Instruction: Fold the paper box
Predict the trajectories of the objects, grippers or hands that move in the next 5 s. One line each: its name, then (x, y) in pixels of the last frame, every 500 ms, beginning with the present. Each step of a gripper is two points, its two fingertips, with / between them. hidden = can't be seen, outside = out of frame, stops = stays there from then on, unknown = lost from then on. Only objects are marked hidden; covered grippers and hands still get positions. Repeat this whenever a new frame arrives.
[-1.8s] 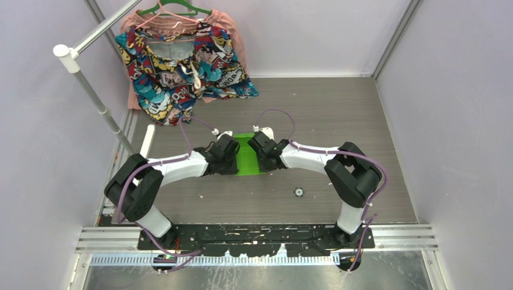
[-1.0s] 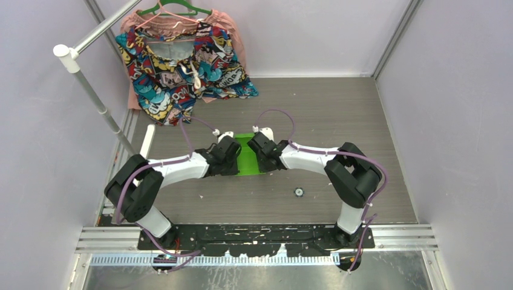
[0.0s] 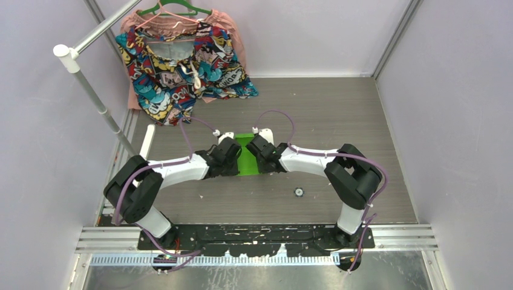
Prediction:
green paper box: (248, 154) (248, 154) (248, 154) (248, 154) (248, 159) (248, 162) (248, 162) (248, 162) (246, 165) (243, 171) (239, 174)
robot's left gripper: (235, 172)/(237, 172) (235, 172)/(237, 172) (235, 172)/(237, 172) (235, 172)/(237, 172) (232, 178)/(234, 178) (228, 172)/(230, 172) (218, 140)/(220, 139) (227, 137)/(229, 137) (227, 143)/(229, 143) (224, 142)/(226, 141) (216, 162)/(218, 161)
robot's right gripper: (263, 169)/(266, 168) (263, 169)/(266, 168) (263, 169)/(266, 168) (263, 169)/(266, 168) (264, 174)/(269, 173) (262, 157)/(270, 156) (266, 128)/(275, 128) (262, 131)/(269, 131) (261, 146)/(267, 145) (261, 154)/(268, 153) (258, 166)/(265, 164)

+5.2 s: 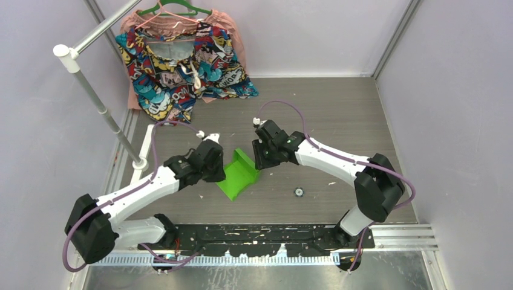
green paper box: (239, 174) (238, 174) (237, 175) (236, 176) (233, 177) (232, 178) (231, 178) (231, 179) (230, 179) (231, 178) (235, 175)
robot's left gripper: (224, 175)/(224, 175) (217, 185)/(218, 185) (217, 187)/(218, 187) (217, 186)/(218, 186) (218, 185)/(218, 185) (218, 184)/(219, 184) (218, 184)/(219, 184) (218, 184)/(219, 184) (217, 185)/(217, 184) (209, 177)/(209, 177) (216, 176)/(216, 176)
robot's right gripper: (257, 167)/(263, 165) (254, 164)/(261, 163) (250, 165)/(257, 163) (246, 170)/(252, 168) (240, 171)/(247, 169) (235, 173)/(241, 171) (233, 174)/(240, 172) (229, 178)/(235, 176) (229, 183)/(235, 180) (230, 183)/(235, 181) (236, 180)/(239, 179)

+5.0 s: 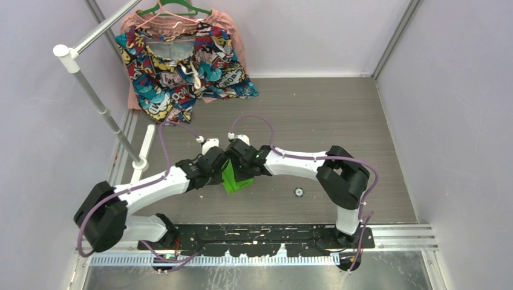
green paper box: (236, 175) (239, 175) (240, 178) (239, 178) (238, 178) (237, 180) (237, 184) (239, 189) (242, 190) (245, 191) (245, 194)
robot's left gripper: (217, 176)/(218, 176) (219, 165)/(220, 165) (212, 164)/(213, 164) (210, 164)/(211, 164) (209, 166)/(210, 166) (213, 172)/(214, 172) (233, 174)/(233, 174) (232, 174)/(232, 174) (234, 174)/(235, 174) (241, 173)/(241, 173) (243, 176)/(243, 176)
robot's right gripper: (236, 180)/(240, 178) (237, 180)/(241, 179) (240, 178)/(245, 176) (242, 175)/(247, 172) (240, 175)/(243, 173) (241, 177)/(244, 175) (239, 182)/(242, 181) (243, 186)/(246, 186) (251, 189)/(254, 188) (256, 188)/(259, 187) (280, 177)/(285, 176)

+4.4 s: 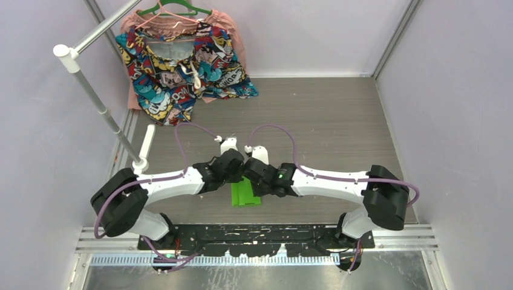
green paper box: (245, 191) (245, 193) (245, 196) (245, 198) (245, 199) (246, 199) (247, 199) (246, 205) (245, 211) stops
robot's left gripper: (240, 173)/(241, 173) (243, 175)/(243, 175) (241, 180)/(241, 180) (240, 182)/(241, 182) (241, 181)/(241, 181) (241, 182)/(241, 182) (241, 182)/(242, 182) (244, 186)/(245, 186) (237, 175)/(238, 175) (227, 190)/(227, 190) (226, 201)/(227, 201)
robot's right gripper: (254, 189)/(257, 187) (277, 177)/(281, 176) (282, 177)/(287, 176) (271, 182)/(275, 180) (254, 186)/(256, 185) (241, 186)/(243, 185) (241, 186)/(242, 185) (245, 199)/(247, 199) (240, 209)/(241, 208) stops

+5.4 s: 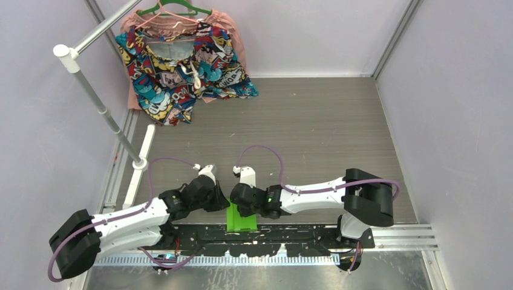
green paper box: (242, 215) (243, 215) (243, 215) (243, 215) (243, 215) (243, 214) (246, 210) (248, 208) stops
robot's left gripper: (229, 203)/(229, 203) (233, 202)/(234, 202) (236, 201)/(236, 201) (236, 201)/(236, 201) (237, 201)/(237, 201) (235, 199)/(236, 199) (237, 200)/(237, 200) (241, 197)/(242, 198) (247, 195)/(247, 195) (247, 195)/(248, 195) (242, 197)/(243, 197)
robot's right gripper: (239, 209)/(240, 208) (240, 209)/(241, 209) (241, 209)/(242, 209) (240, 209)/(242, 208) (241, 209)/(245, 207) (243, 206)/(246, 205) (242, 198)/(244, 197) (270, 181)/(279, 178) (266, 193)/(291, 191) (242, 205)/(268, 206) (240, 208)/(265, 210)

